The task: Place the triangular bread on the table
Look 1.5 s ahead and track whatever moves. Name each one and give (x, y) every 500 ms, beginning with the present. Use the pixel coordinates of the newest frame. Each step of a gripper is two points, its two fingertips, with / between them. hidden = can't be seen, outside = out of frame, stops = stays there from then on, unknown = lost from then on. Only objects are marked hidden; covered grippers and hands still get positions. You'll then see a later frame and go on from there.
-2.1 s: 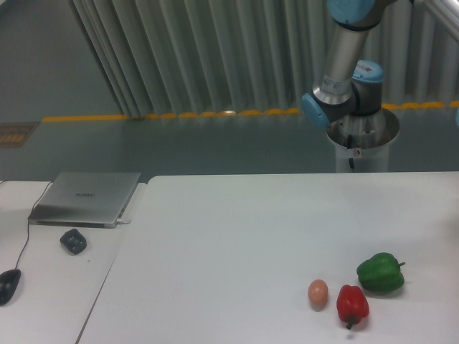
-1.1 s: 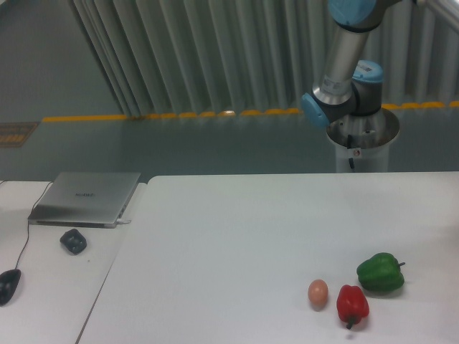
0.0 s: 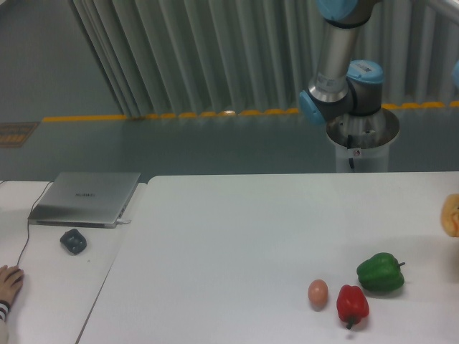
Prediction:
triangular bread: (456, 216) (417, 213) (397, 217) (379, 230)
gripper: outside (410, 211)/(410, 211) (400, 216)/(398, 212) (413, 236)/(400, 202)

